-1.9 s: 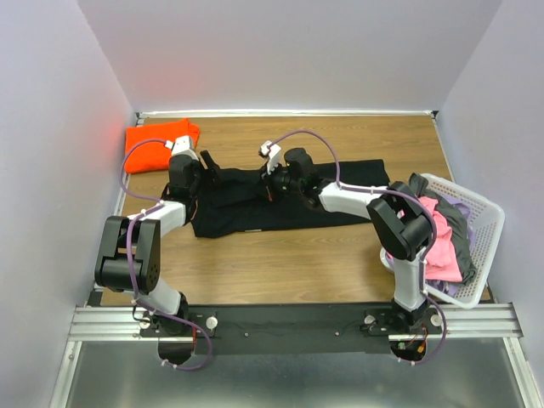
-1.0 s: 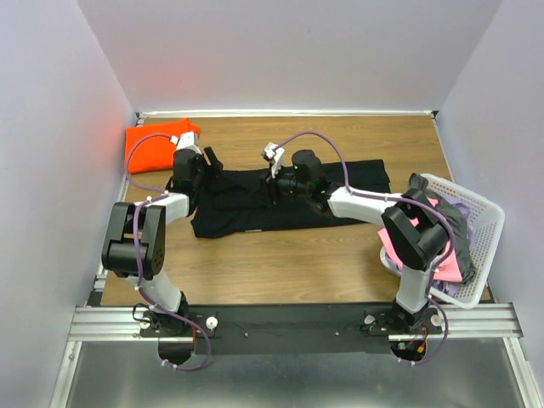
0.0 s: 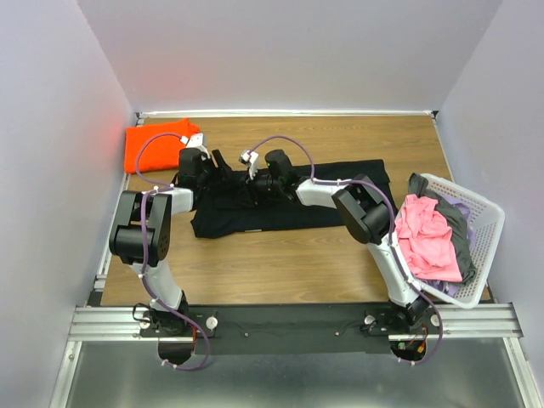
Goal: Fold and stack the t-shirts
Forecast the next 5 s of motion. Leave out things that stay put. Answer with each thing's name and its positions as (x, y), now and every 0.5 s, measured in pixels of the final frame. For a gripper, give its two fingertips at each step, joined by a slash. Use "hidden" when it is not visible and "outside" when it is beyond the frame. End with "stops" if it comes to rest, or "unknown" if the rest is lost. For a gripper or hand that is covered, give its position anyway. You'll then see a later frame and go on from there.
robot's left gripper: (215, 172)/(232, 168) (215, 172)/(232, 167) (216, 172)/(233, 167) (214, 172)/(231, 167) (207, 179)/(226, 173) stops
robot's right gripper: (233, 204)/(237, 197) (237, 214)/(241, 207) (240, 221)/(242, 214) (239, 218)/(242, 211) (220, 227)/(224, 217) (220, 226)/(225, 216) (226, 220)/(226, 219) (227, 216)/(228, 215) (226, 218)/(229, 214) (230, 223)/(230, 223) (233, 229)/(233, 229)

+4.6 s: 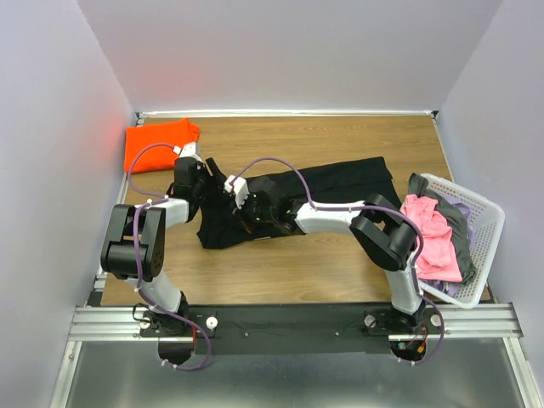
black t-shirt: (296, 202) (296, 204) (296, 205) (296, 206) (296, 207) (297, 207) (297, 207) (297, 207) (303, 201) (304, 197) (305, 194)
robot's left gripper: (208, 182)/(226, 176) (208, 182)/(226, 176) (208, 182)/(226, 176) (208, 182)/(226, 176) (208, 182)/(226, 176) (208, 182)/(226, 176) (220, 180)/(239, 176) (243, 205)/(261, 202) (252, 196)/(269, 193) (256, 186)/(274, 184) (249, 202)/(268, 200)
robot's right gripper: (231, 224)/(231, 224) (234, 231)/(234, 231) (237, 232)/(238, 231) (243, 236)/(243, 235) (246, 236)/(246, 235) (250, 246)/(254, 234) (253, 223)/(263, 209) (271, 210)/(284, 201) (293, 196)/(309, 192) (322, 205)/(341, 207) (321, 205)/(340, 207)

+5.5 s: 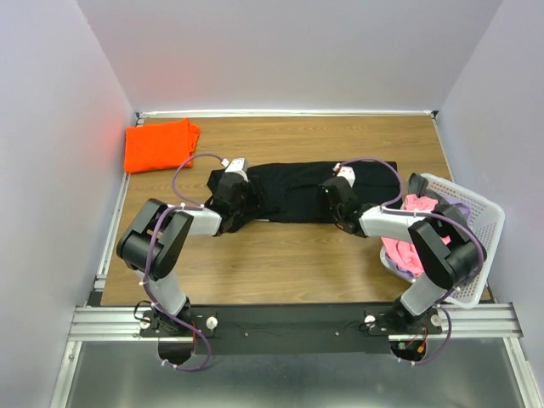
black t-shirt: (306, 193) (307, 202) (305, 208) (304, 210) (302, 209) (300, 211) (297, 215) (292, 217) (292, 218) (290, 216) (289, 214)
robot's left gripper: (251, 198)/(269, 196) (250, 188)/(269, 186) (246, 179)/(266, 178) (244, 173)/(264, 172) (249, 187)/(269, 186) (255, 179)/(274, 179) (258, 172)/(278, 174) (264, 162)/(283, 164) (253, 165)/(274, 167) (254, 173)/(274, 174) (261, 162)/(279, 163)
robot's right gripper: (314, 208)/(332, 211) (301, 224)/(318, 225) (292, 234)/(309, 234) (312, 231)/(331, 231) (320, 246)/(340, 246) (299, 247)/(316, 245) (279, 256)/(294, 252) (264, 264)/(278, 258) (282, 246)/(299, 240) (290, 253)/(308, 248) (282, 248)/(299, 244)

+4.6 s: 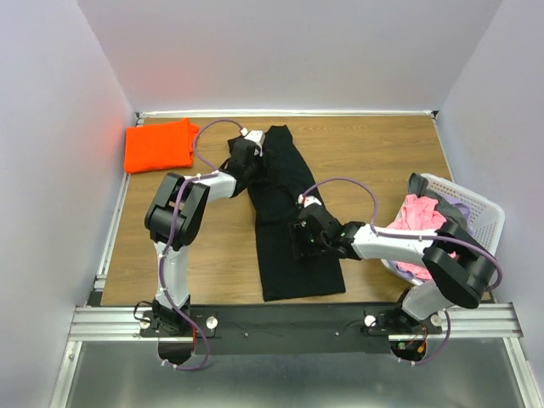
robot's left gripper: (255, 171)/(275, 172) (261, 161)/(279, 161) (261, 157)/(280, 158) (250, 143)/(273, 144) (250, 216)/(272, 216) (260, 267)/(282, 268) (257, 277)/(279, 276) (253, 281)/(275, 280) (253, 284)/(274, 282) (261, 291)/(274, 291) (269, 297)/(272, 297)
robot's right gripper: (289, 252)/(306, 248) (282, 248)/(299, 244) (287, 250)/(304, 246) (297, 235)/(315, 232) (319, 256)/(338, 256) (329, 273)/(345, 275) (330, 275)/(345, 278) (332, 281)/(343, 283) (331, 284)/(334, 285) stops

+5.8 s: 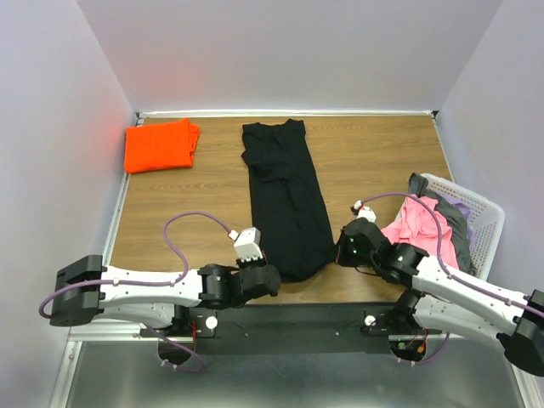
black t-shirt: (286, 204) (284, 191) (283, 183) (282, 179) stops
robot's left gripper: (277, 271)/(277, 271) (268, 237)/(268, 237) (259, 210)/(259, 210) (262, 189)/(262, 189) (255, 183)/(263, 181) (239, 175)/(263, 170) (237, 207)/(260, 204) (237, 215)/(260, 211) (240, 220)/(262, 216) (246, 221)/(265, 217) (246, 225)/(261, 222)
robot's right gripper: (329, 253)/(329, 253) (322, 227)/(322, 227) (313, 198)/(313, 198) (313, 179)/(313, 179) (307, 172)/(310, 173) (295, 163)/(321, 165) (313, 192)/(335, 196) (316, 206)/(335, 210) (317, 210)/(330, 213) (316, 211)/(326, 213) (317, 212)/(325, 215)

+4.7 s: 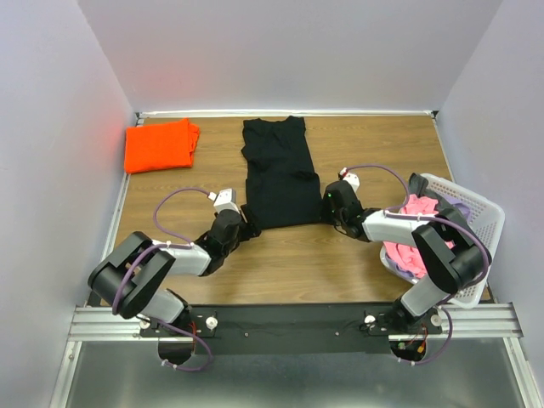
black t-shirt: (281, 175) (282, 176) (286, 179) (287, 185) (293, 194) (298, 196) (298, 192) (297, 186) (294, 172) stops
robot's left gripper: (245, 224)/(262, 220) (255, 226)/(260, 225) (260, 228)/(260, 228) (263, 221)/(263, 221) (270, 225)/(270, 225) (275, 218)/(275, 218) (271, 196)/(271, 196) (265, 184)/(265, 184) (241, 149)/(263, 145) (244, 178)/(265, 174) (257, 186)/(276, 183)
robot's right gripper: (317, 212)/(326, 214) (317, 213)/(325, 215) (324, 220)/(324, 220) (327, 218)/(327, 218) (339, 208)/(339, 208) (344, 192)/(344, 192) (338, 172)/(338, 172) (334, 158)/(334, 158) (311, 121)/(332, 126) (307, 138)/(329, 139) (294, 164)/(312, 163)

